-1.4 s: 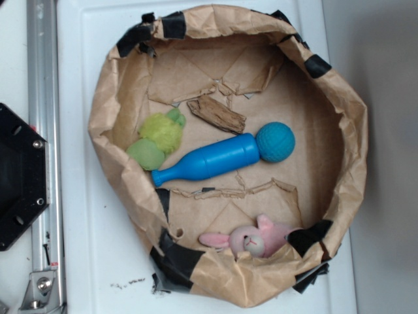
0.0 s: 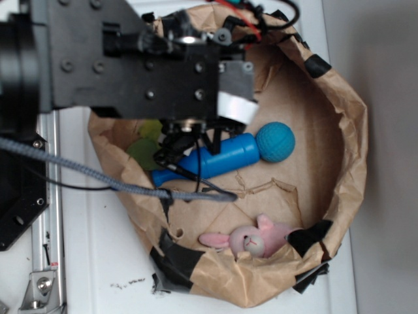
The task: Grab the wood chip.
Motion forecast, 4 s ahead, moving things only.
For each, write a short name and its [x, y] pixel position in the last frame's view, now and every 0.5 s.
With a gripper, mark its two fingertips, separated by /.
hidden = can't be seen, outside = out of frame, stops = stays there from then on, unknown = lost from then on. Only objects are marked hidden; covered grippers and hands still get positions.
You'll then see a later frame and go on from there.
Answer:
blue plastic bottle: [210, 159] [210, 159] [233, 156] hidden hidden [235, 150] [239, 157] [248, 165] [251, 164]
teal textured ball: [275, 142] [275, 142] [296, 125] [291, 109] [286, 92] stops
black robot gripper: [197, 128]/[220, 85] [199, 128]/[221, 88] [212, 128]/[234, 88] [210, 147]/[235, 100] [208, 167]/[235, 111] [201, 141]/[225, 94] [210, 139]/[233, 99] [224, 135]/[242, 101] [217, 125]/[235, 92]

